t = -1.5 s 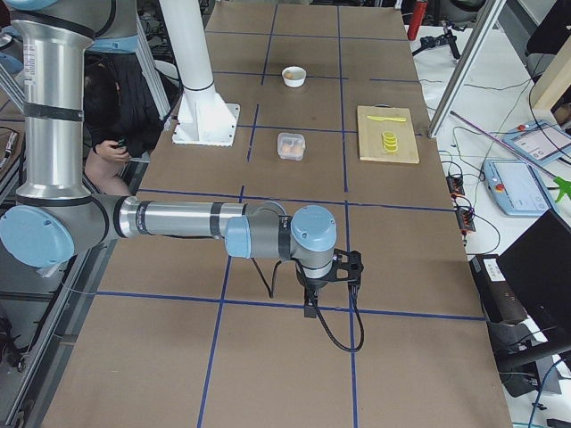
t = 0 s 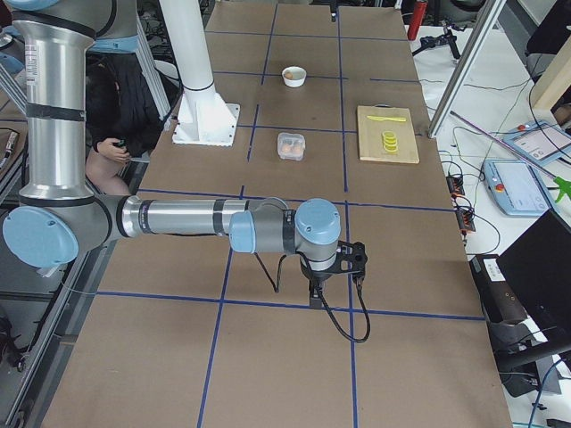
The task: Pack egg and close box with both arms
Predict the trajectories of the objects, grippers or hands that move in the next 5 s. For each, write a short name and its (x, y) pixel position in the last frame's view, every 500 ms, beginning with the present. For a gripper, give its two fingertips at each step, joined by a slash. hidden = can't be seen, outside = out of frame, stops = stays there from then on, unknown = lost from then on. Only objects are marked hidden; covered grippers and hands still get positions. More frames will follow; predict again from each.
robot's left gripper: (337, 14)/(335, 19) (314, 36)/(317, 43) (302, 54)/(307, 62) (297, 63)/(301, 72) (295, 66)/(298, 75) (291, 67)/(294, 77) (289, 68)/(292, 77) (289, 70)/(291, 79) stops

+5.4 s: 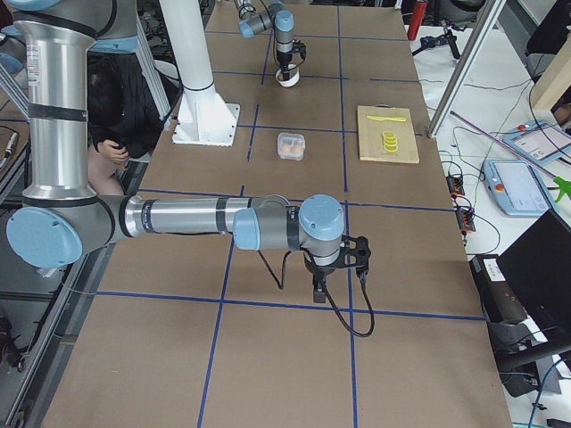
brown egg: (285, 77) (285, 77) (286, 77) (287, 77) (291, 75) (294, 75) (294, 87) (294, 99) (293, 112) (290, 125) (288, 138)
robot's left gripper: (285, 72)/(287, 81) (285, 73)/(287, 81) (285, 72)/(287, 80) (287, 72)/(289, 80) (294, 68)/(296, 76) (300, 65)/(303, 73) (311, 66)/(315, 73) (308, 85)/(314, 89) (295, 114)/(299, 117) (292, 129)/(296, 133) (290, 134)/(294, 138)

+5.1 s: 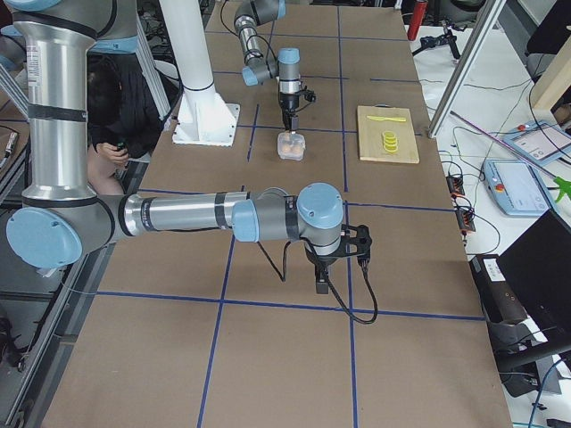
robot's left gripper: (290, 134)/(294, 138) (289, 129)/(294, 135) (296, 117)/(301, 122) (309, 94)/(314, 100) (326, 58)/(331, 64) (332, 40)/(334, 47) (343, 17)/(341, 28) (352, 2)/(347, 15) stops
robot's right gripper: (323, 254)/(323, 286) (324, 254)/(324, 286) (324, 253)/(324, 285) (322, 241)/(322, 273) (319, 219)/(317, 247) (311, 204)/(309, 223) (297, 189)/(297, 189) (290, 170)/(290, 170) (287, 155)/(287, 155) (292, 143)/(292, 143) (295, 125)/(295, 125)

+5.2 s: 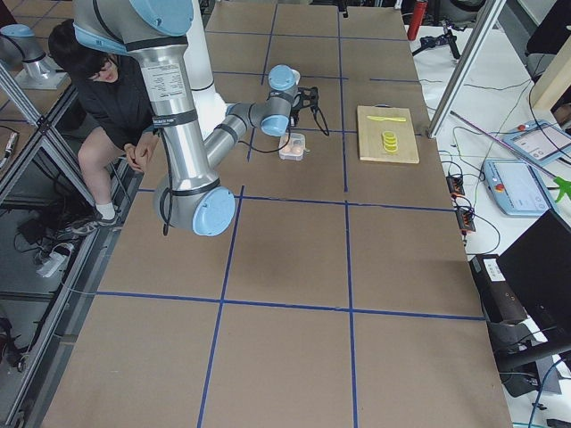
robot's left gripper: (353, 1)/(348, 13) outside/(348, 6) outside outside outside outside outside/(319, 3) outside/(316, 3) outside outside outside
robot's right gripper: (296, 120)/(296, 120) (309, 111)/(308, 119) (328, 123)/(326, 142) (323, 177)/(328, 200) (310, 232)/(312, 261) (306, 256)/(307, 285) (299, 265)/(299, 295) (299, 264)/(299, 295) (302, 253)/(301, 285) (301, 259)/(300, 290) (301, 260)/(300, 292)

